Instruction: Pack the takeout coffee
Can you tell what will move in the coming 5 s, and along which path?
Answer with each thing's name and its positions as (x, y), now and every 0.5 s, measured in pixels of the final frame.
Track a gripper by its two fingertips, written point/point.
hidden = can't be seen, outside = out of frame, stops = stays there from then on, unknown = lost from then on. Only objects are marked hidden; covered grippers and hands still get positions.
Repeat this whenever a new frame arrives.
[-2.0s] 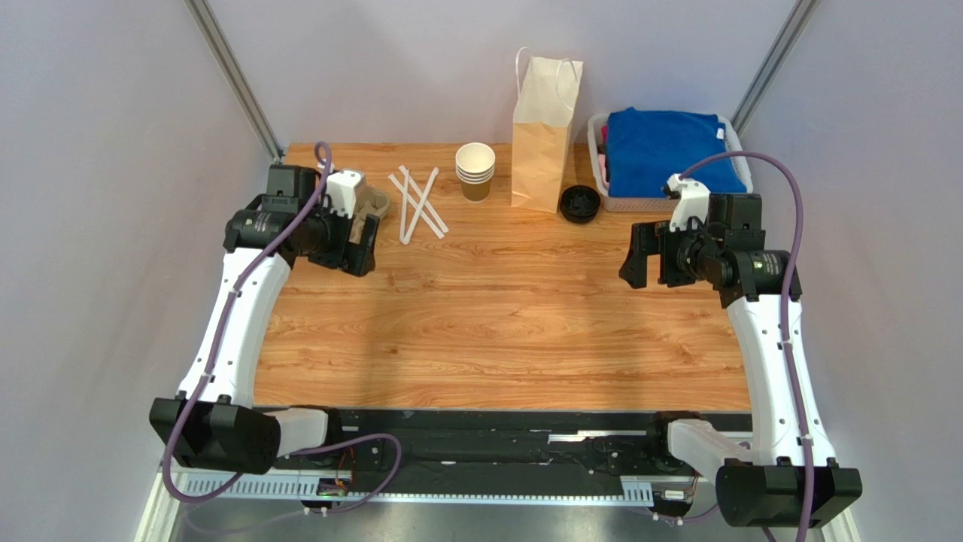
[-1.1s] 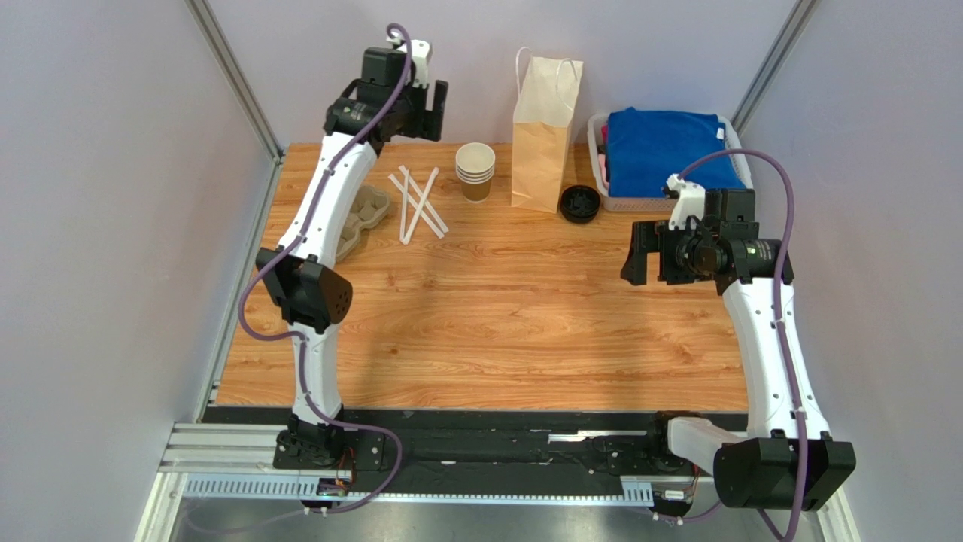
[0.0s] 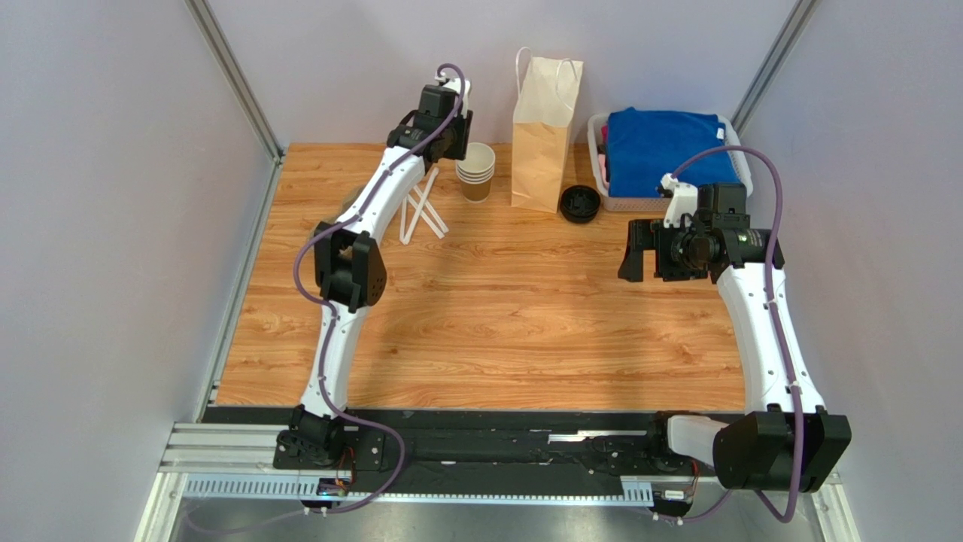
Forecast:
paper cup: (476, 167) (476, 167) (476, 170) (471, 169) (477, 202) (474, 212) (471, 216) (473, 220) stops
stack of paper cups: (476, 175) (476, 175) (476, 178) (467, 175) (474, 209) (471, 220) (467, 223) (469, 226) (467, 228) stops
robot's left gripper: (453, 146)/(465, 148) (458, 154)/(463, 155) (461, 155)/(461, 155) (461, 151)/(461, 151) (464, 181)/(464, 181) (460, 197)/(460, 197) (459, 198)/(459, 198) (460, 202)/(460, 202) stops
robot's right gripper: (621, 274)/(663, 272) (621, 274)/(663, 272) (620, 276)/(663, 274) (619, 276)/(661, 274) (595, 255)/(629, 254) (528, 214)/(546, 212) (493, 218)/(510, 217) (487, 217)/(499, 218) (488, 222)/(500, 223) (486, 228)/(495, 229) (488, 228)/(492, 229)

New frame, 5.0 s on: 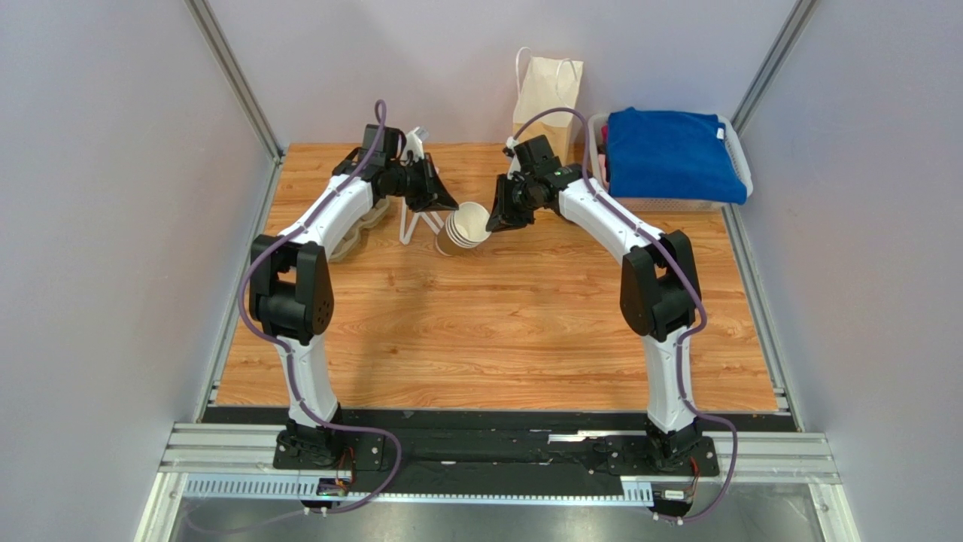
paper cup: (468, 224) (469, 227) (466, 230) (464, 235) (465, 241) (466, 244) (463, 236) (462, 215) (507, 190) (540, 222) (569, 225)
stack of paper cups: (462, 230) (469, 233) (466, 236) (465, 242) (468, 250) (469, 253) (469, 254) (466, 251) (466, 250) (466, 250) (475, 239)
robot's left gripper: (457, 206)/(457, 206) (442, 212)/(448, 209) (438, 212)/(449, 207) (445, 224)/(457, 219) (445, 233)/(457, 226) (447, 236)/(458, 228) (445, 236)/(457, 228) (440, 205)/(457, 196) (424, 208)/(452, 209) (435, 239)/(458, 242) (456, 232)/(456, 232)
robot's right gripper: (488, 228)/(492, 229) (488, 219)/(488, 219) (486, 220)/(486, 220) (485, 227)/(485, 227) (482, 227)/(482, 227) (483, 228)/(483, 228) (479, 221)/(479, 221) (486, 201)/(486, 201) (535, 172)/(535, 172) (568, 218)/(568, 218) (592, 217)/(592, 217)

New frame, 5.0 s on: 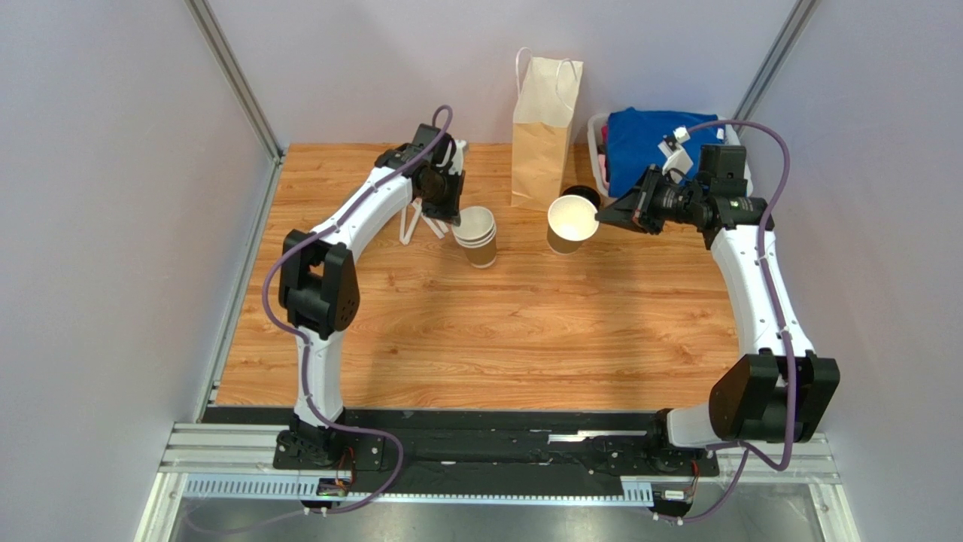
paper cup: (572, 224) (573, 230) (572, 239) (550, 258) (499, 305) (491, 313) stops
stack of paper cups: (476, 238) (468, 196) (461, 194) stops
robot's left gripper: (459, 223)/(459, 223) (453, 182)/(453, 182) (440, 182)/(450, 183) (418, 154)/(451, 154) (382, 218)/(418, 227) (391, 243)/(424, 253) (391, 243)/(424, 252) (387, 230)/(421, 238) (382, 190)/(417, 207) (390, 192)/(423, 208) (393, 197)/(426, 211)
robot's right gripper: (597, 216)/(597, 216) (600, 222)/(600, 222) (598, 230)/(598, 230) (576, 246)/(576, 246) (515, 292)/(515, 292) (508, 297)/(508, 297) (505, 299)/(513, 299) (505, 254)/(530, 246) (572, 223)/(607, 201) (583, 229)/(597, 216) (581, 228)/(590, 211)

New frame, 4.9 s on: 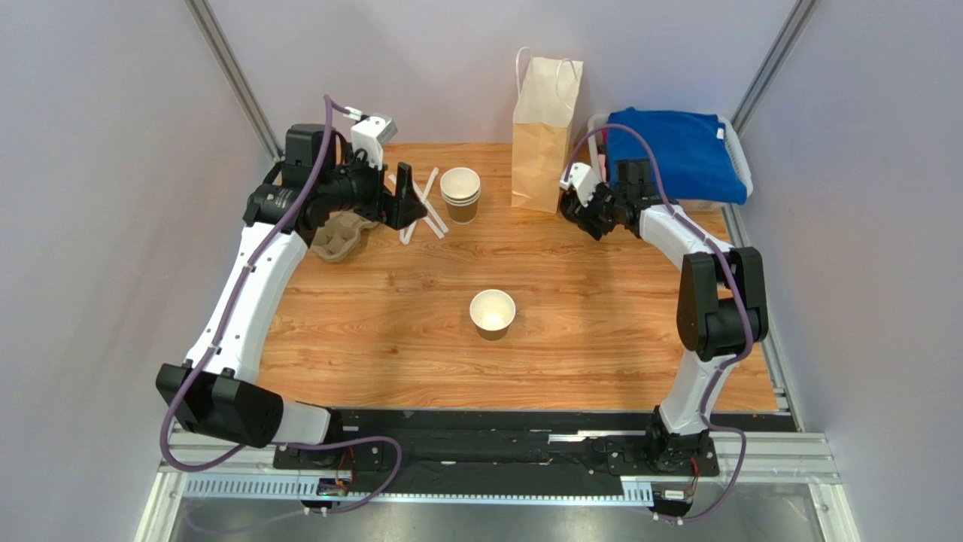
black cup lid: (579, 202) (579, 202) (579, 202) (579, 202) (582, 200) (585, 216) (551, 252) (536, 251) (531, 255) (531, 258) (524, 266)
robot's left gripper: (392, 195)/(425, 210) (395, 198)/(427, 212) (394, 199)/(426, 213) (394, 200)/(426, 213) (394, 200)/(426, 212) (392, 209)/(420, 233) (452, 211)/(470, 265) (494, 224)/(503, 253) (507, 234)/(514, 256) (510, 239)/(514, 252) (511, 251)/(511, 251)
robot's right gripper: (581, 226)/(591, 210) (581, 223)/(587, 208) (580, 218)/(585, 204) (580, 211)/(580, 210) (581, 204)/(581, 204) (587, 231)/(587, 231) (554, 266)/(554, 266) (540, 257)/(540, 256) (537, 264)/(537, 264) (535, 270)/(535, 270) (539, 274)/(532, 265)

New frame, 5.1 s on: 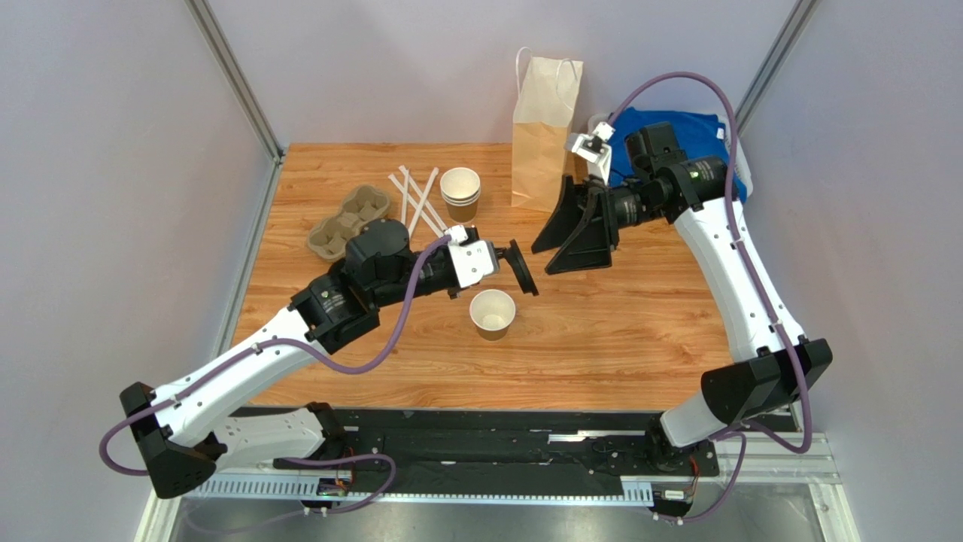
black cup lid: (522, 268) (503, 279) (499, 288) (496, 288) (494, 285) (493, 260) (488, 257) (488, 258) (487, 270) (489, 292) (493, 306)
robot's left gripper: (507, 253)/(507, 253) (485, 261)/(485, 261) (480, 287)/(480, 287) (477, 283)/(477, 283) (475, 284)/(475, 284) (443, 257)/(457, 263) (455, 240)/(466, 244) (470, 246)/(471, 246) (467, 253)/(467, 253) (473, 288)/(473, 288) (483, 293)/(483, 293)
robot's right gripper: (548, 268)/(534, 249) (547, 272)/(560, 252) (513, 271)/(533, 254) (489, 292)/(505, 278) (489, 293)/(493, 290) (490, 264)/(492, 264) (485, 256)/(486, 258) (484, 256)/(485, 258) (497, 254)/(511, 257) (547, 268)/(573, 233) (535, 321)/(545, 286)

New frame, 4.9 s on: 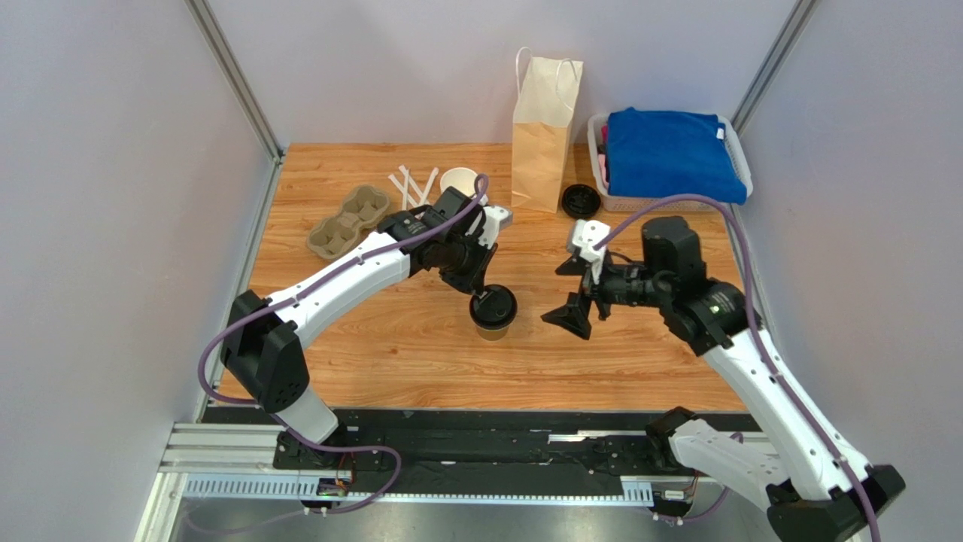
robot's left gripper: (482, 292)/(482, 292) (481, 294)/(481, 294) (483, 294)/(483, 294) (482, 294)/(482, 294) (476, 286)/(488, 294) (473, 261)/(486, 269) (496, 305)/(496, 305) (493, 312)/(493, 312) (493, 312)/(493, 312) (491, 315)/(491, 315) (491, 306)/(491, 306)
robot's right gripper: (542, 316)/(556, 272) (530, 336)/(540, 304) (527, 333)/(538, 302) (524, 332)/(536, 302) (523, 332)/(535, 302) (513, 290)/(528, 280) (497, 303)/(500, 304) stops

